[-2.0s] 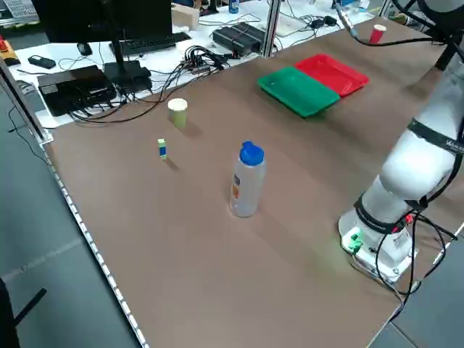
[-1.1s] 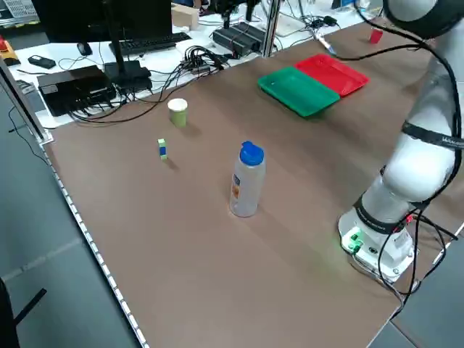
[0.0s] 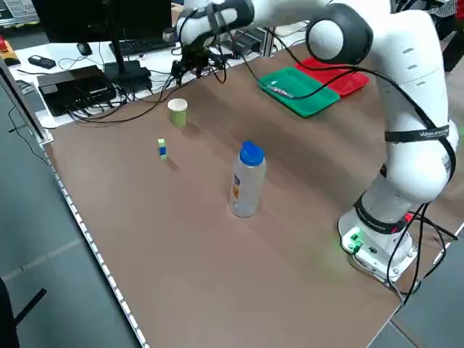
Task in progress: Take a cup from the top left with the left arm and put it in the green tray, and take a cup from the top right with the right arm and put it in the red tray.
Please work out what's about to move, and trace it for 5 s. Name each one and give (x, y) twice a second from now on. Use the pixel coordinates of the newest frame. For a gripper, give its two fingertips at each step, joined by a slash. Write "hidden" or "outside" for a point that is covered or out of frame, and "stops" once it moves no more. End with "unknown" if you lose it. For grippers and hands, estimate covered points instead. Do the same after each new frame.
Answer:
green paper cup: (178, 112) (178, 112) (178, 112) (188, 102) (200, 89) (225, 80) (267, 76) (300, 74) (300, 79) (301, 84) (301, 88)
left gripper: (178, 85)/(199, 78) (178, 95)/(195, 89) (178, 106)/(191, 101) (190, 97)/(200, 93) (204, 83)/(211, 79) (230, 73)/(234, 70) (270, 71)/(274, 67) (303, 69)/(306, 65) (301, 72)/(306, 68) (299, 76)/(305, 71) (297, 75)/(303, 69)

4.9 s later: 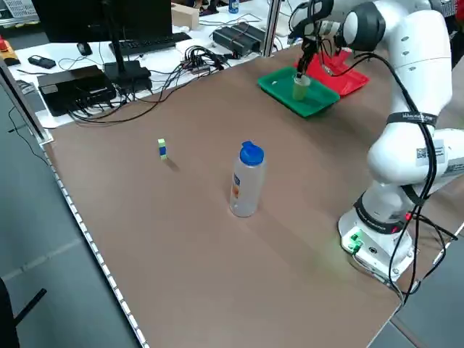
red paper cup: (342, 57) (340, 64) (336, 70) stops
left gripper: (298, 79)/(304, 74) (291, 57)/(298, 48) (263, 53)/(270, 45) (256, 44)/(266, 35) (249, 34)/(261, 25) outside outside outside outside outside outside
right gripper: (336, 56)/(342, 53) (334, 63)/(339, 59) (331, 70)/(337, 65) (331, 69)/(339, 66) (330, 68)/(340, 66) (339, 54)/(351, 52) (350, 38)/(363, 35) outside outside outside outside

